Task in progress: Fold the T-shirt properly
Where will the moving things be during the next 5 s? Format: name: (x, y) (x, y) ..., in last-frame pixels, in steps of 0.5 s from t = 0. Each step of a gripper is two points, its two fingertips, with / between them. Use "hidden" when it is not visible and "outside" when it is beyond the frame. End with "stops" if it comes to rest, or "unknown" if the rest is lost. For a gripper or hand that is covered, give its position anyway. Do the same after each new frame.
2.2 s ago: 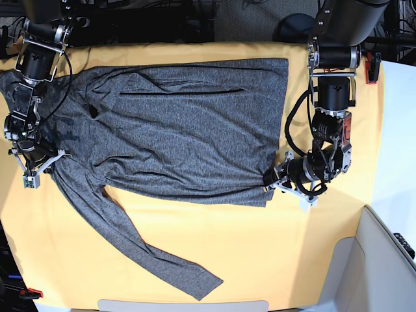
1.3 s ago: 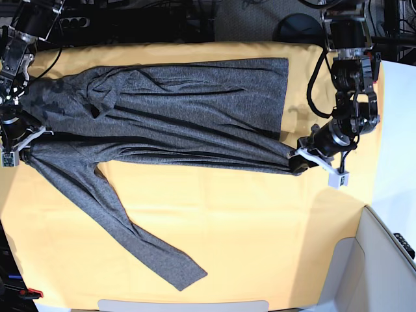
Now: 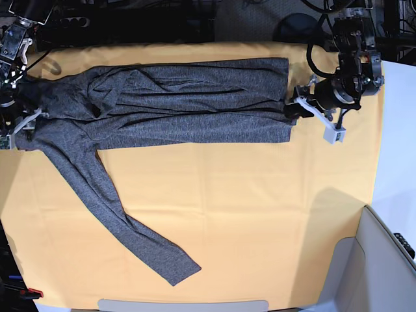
grey long-sleeved T-shirt: (135, 118) (135, 118) (135, 118) (136, 118) (137, 118) (138, 117) (144, 114) stops
robot's left gripper: (263, 109)/(255, 108) (292, 140)/(282, 139) (289, 140)/(280, 139) (289, 144)/(280, 143) (289, 143)/(280, 142) (283, 142)/(274, 142) (283, 141)/(274, 141) stops
robot's right gripper: (35, 148)/(19, 150) (40, 209)/(25, 207) (81, 216)/(68, 214) (89, 209)/(76, 207) (97, 205)/(96, 205) (94, 189)/(93, 189) (108, 125)/(108, 126) (135, 95)/(135, 95) (128, 142)/(102, 160) (128, 212)/(107, 203) (151, 226)/(133, 215)

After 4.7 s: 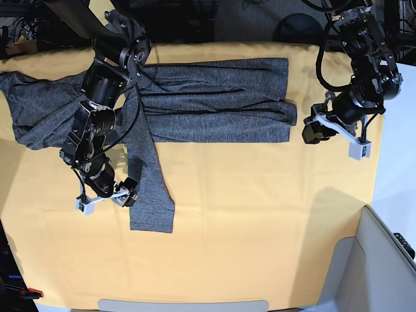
grey long-sleeved T-shirt: (146, 113) (146, 113) (146, 112) (148, 108) stops
robot's left gripper: (282, 139)/(273, 139) (282, 139)/(273, 139) (282, 138)/(273, 138) (292, 145)/(284, 145) (314, 154)/(307, 155) (314, 153)/(307, 154) (313, 151)/(307, 153) (294, 119)/(285, 120) (274, 100)/(267, 104) (260, 94)/(253, 97) (268, 98)/(261, 100)
robot's right gripper: (141, 218)/(121, 208) (160, 226)/(142, 216) (165, 217)/(162, 215) (201, 192)/(200, 192) (253, 131)/(253, 131) (260, 122)/(259, 123) (264, 118)/(251, 137) (147, 168)/(123, 168) (62, 133)/(46, 120) (51, 125)/(36, 112) (51, 125)/(36, 113)

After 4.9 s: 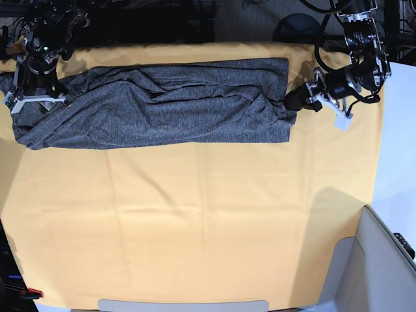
grey long-sleeved T-shirt: (150, 105) (150, 105) (148, 105) (142, 106) (130, 107) (106, 108) (103, 107) (101, 107) stops
robot's left gripper: (269, 98)/(261, 101) (266, 97)/(258, 100) (241, 93)/(233, 95) (232, 94)/(230, 95) (183, 99)/(181, 99) (120, 102)/(118, 102) (113, 98)/(111, 97) (103, 99)/(101, 99) (93, 100)/(91, 99) (98, 105)/(96, 104) (95, 97)/(89, 95)
robot's right gripper: (51, 125)/(36, 113) (44, 121)/(30, 108) (47, 122)/(32, 110) (48, 120)/(33, 108) (14, 114)/(1, 100) (4, 100)/outside (4, 100)/outside (5, 100)/outside (9, 98)/outside (13, 96)/(1, 82) (13, 96)/(1, 82)

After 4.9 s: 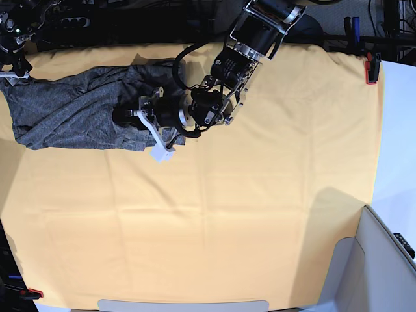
robot's left gripper: (97, 103)/(94, 102) (95, 107)/(84, 104) (83, 95)/(76, 91) (126, 98)/(123, 97) (133, 89)/(130, 89) (117, 106)/(114, 105) (109, 104)/(107, 103) (100, 115)/(97, 114) (78, 110)/(76, 109) (133, 123)/(130, 123) (174, 110)/(172, 109)
robot's right gripper: (13, 96)/(1, 82) (16, 94)/(4, 80) (22, 92)/(10, 78) (35, 101)/(22, 89) (54, 123)/(37, 114) (62, 120)/(45, 111) (63, 117)/(46, 109) (63, 118)/(46, 109) (64, 116)/(47, 108) (76, 130)/(66, 123) (107, 152)/(107, 152)

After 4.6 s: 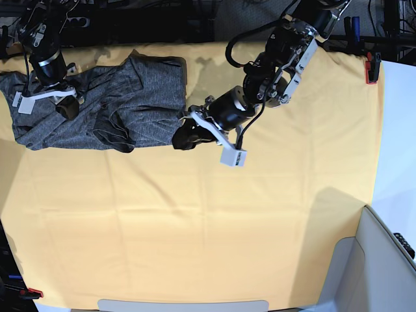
robot's left gripper: (145, 122)/(143, 121) (178, 109)/(175, 109) (188, 107)/(186, 107) (191, 99)/(189, 99) (191, 94)/(189, 94) (190, 94)/(188, 94) (190, 94)/(188, 94) (189, 90)/(186, 89) (189, 90)/(186, 90) (188, 90)/(186, 90) (183, 90)/(181, 90)
robot's right gripper: (77, 133)/(72, 129) (129, 155)/(128, 155) (187, 152)/(186, 152) (163, 122)/(163, 122) (146, 104)/(146, 104) (110, 103)/(110, 103) (100, 101)/(99, 101) (100, 89)/(100, 89) (128, 124)/(128, 124) (109, 121)/(109, 121) (69, 133)/(68, 132)

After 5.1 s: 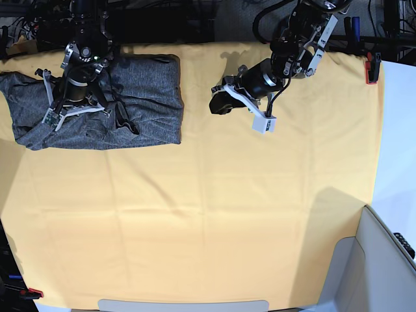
robot's left gripper: (183, 90)/(181, 90) (183, 92)/(181, 92) (184, 92)/(182, 91) (188, 89)/(185, 88) stops
robot's right gripper: (71, 132)/(71, 132) (136, 139)/(136, 139) (134, 130)/(134, 130) (96, 139)/(96, 139) (67, 151)/(67, 150) (30, 145)/(30, 145) (15, 119)/(10, 114) (5, 131)/outside (26, 139)/(18, 132) (20, 133)/(13, 125) (16, 135)/(9, 127)

